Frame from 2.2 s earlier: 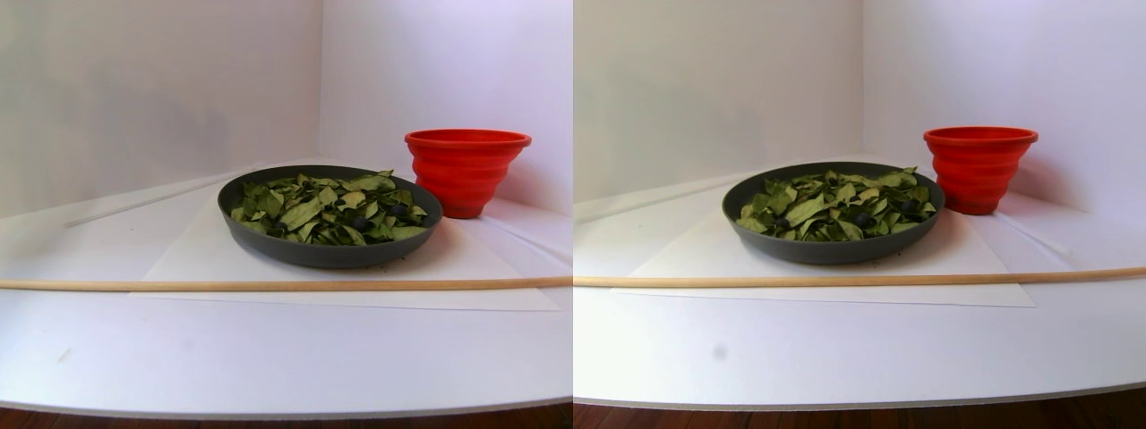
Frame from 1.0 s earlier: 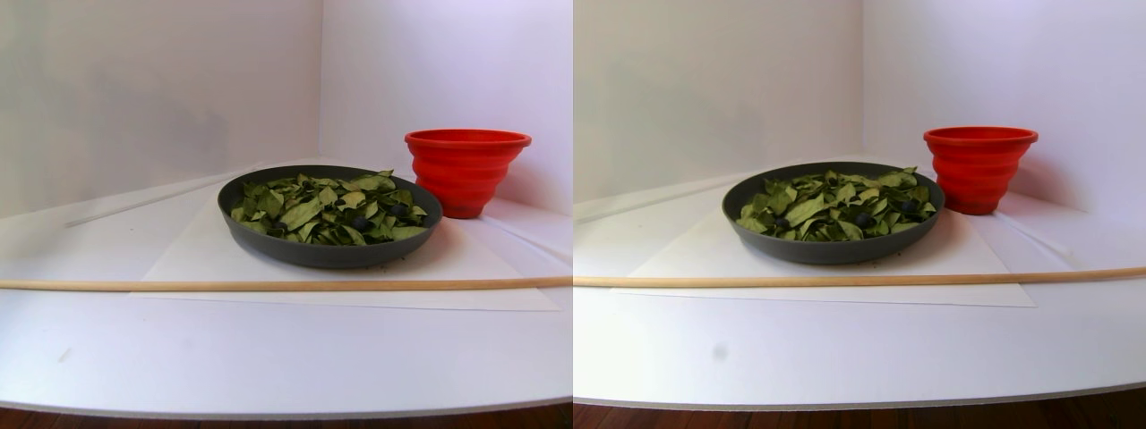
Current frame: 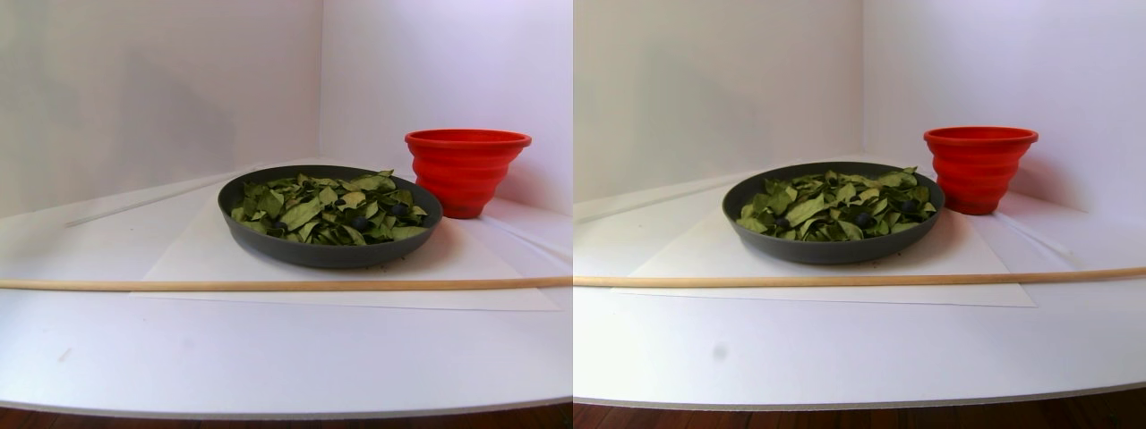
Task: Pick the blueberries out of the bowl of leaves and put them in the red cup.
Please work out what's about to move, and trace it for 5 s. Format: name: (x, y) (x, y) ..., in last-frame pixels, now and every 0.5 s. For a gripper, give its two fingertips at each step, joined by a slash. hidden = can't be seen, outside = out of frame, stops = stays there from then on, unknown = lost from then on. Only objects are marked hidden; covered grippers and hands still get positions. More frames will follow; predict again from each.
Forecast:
black gripper with pink fingertips: outside outside outside outside outside outside (284, 48)/(329, 43) (284, 80)/(326, 77) (281, 107)/(322, 105) (283, 134)/(322, 133) (285, 160)/(322, 161)

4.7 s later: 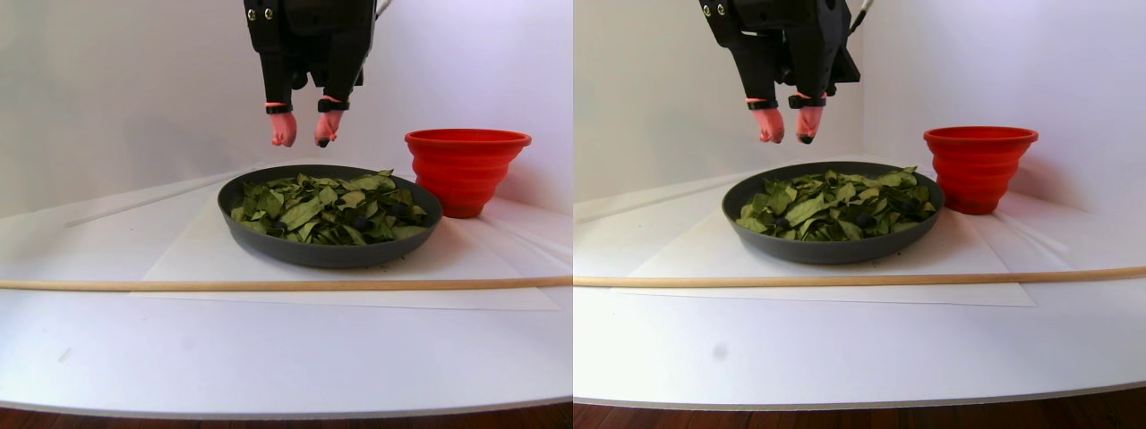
black gripper with pink fingertips: (285, 145)/(322, 145) (285, 170)/(322, 172) (281, 184)/(317, 186) (276, 196)/(311, 197) (271, 203)/(306, 203) (268, 209)/(302, 210) (266, 215)/(298, 217) (267, 220)/(299, 222) stops

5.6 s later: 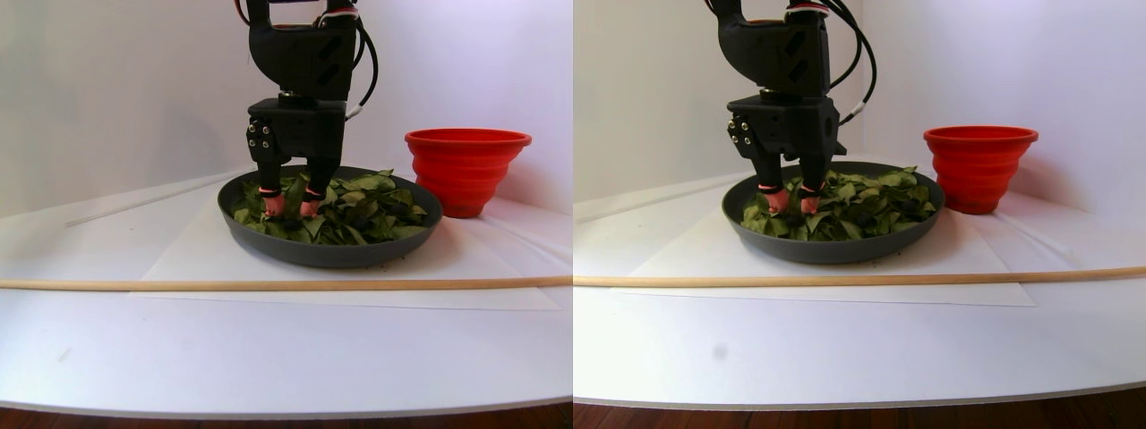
green leaf sprig: (295, 220) (295, 223) (295, 226) (295, 229) (296, 229) (297, 229) (296, 214) (293, 200) (295, 182) (302, 163) (308, 145)
black gripper with pink fingertips: (276, 216)/(306, 216) (274, 220)/(307, 222) (272, 225)/(307, 228) (270, 229)/(308, 234) (272, 230)/(308, 234) (274, 231)/(308, 234) (276, 216)/(304, 217) (274, 201)/(301, 202) (276, 181)/(304, 181) (282, 161)/(313, 159) (290, 143)/(321, 139)

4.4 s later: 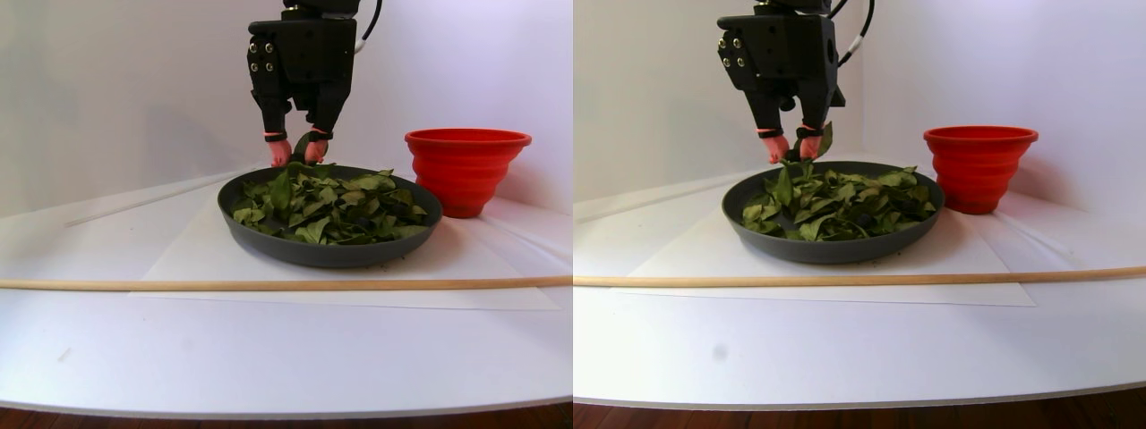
green leaf sprig: (301, 166) (304, 148) (322, 132) (348, 116) (374, 104) (398, 97) (419, 83) (445, 89) (462, 95) hidden hidden
black gripper with pink fingertips: (281, 164)/(312, 163) (286, 147)/(317, 143) (303, 131)/(335, 125) (330, 115)/(361, 109) (356, 104)/(385, 99) (379, 97)/(407, 91) (399, 83)/(428, 76) (426, 93)/(454, 83) (440, 108)/(473, 95) (427, 115)/(467, 102) (403, 114)/(441, 102)

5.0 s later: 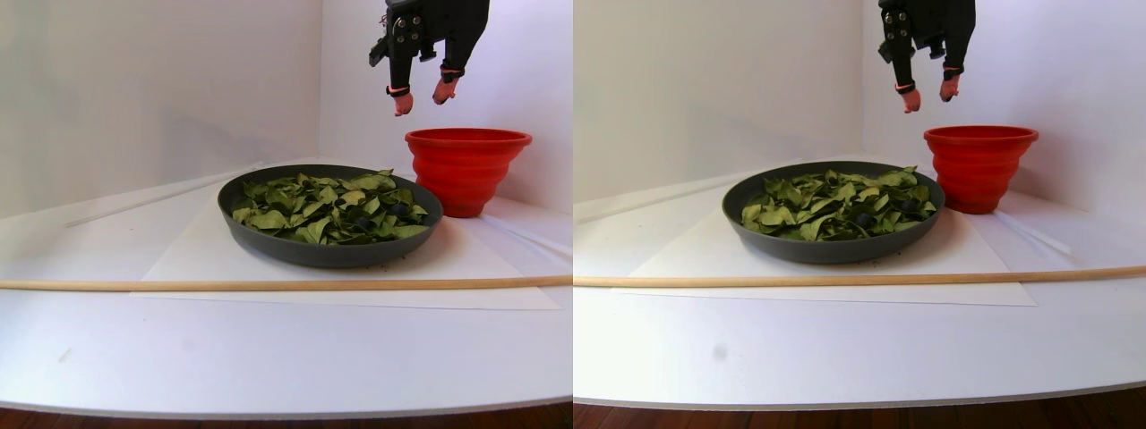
black gripper with pink fingertips: (403, 114)/(441, 102) (376, 127)/(414, 118) (355, 129)/(389, 122) (347, 145)/(380, 139) (339, 161)/(372, 156) (331, 177)/(364, 173) (330, 185)/(361, 181) (329, 192)/(360, 188) (329, 197)/(359, 194) stops

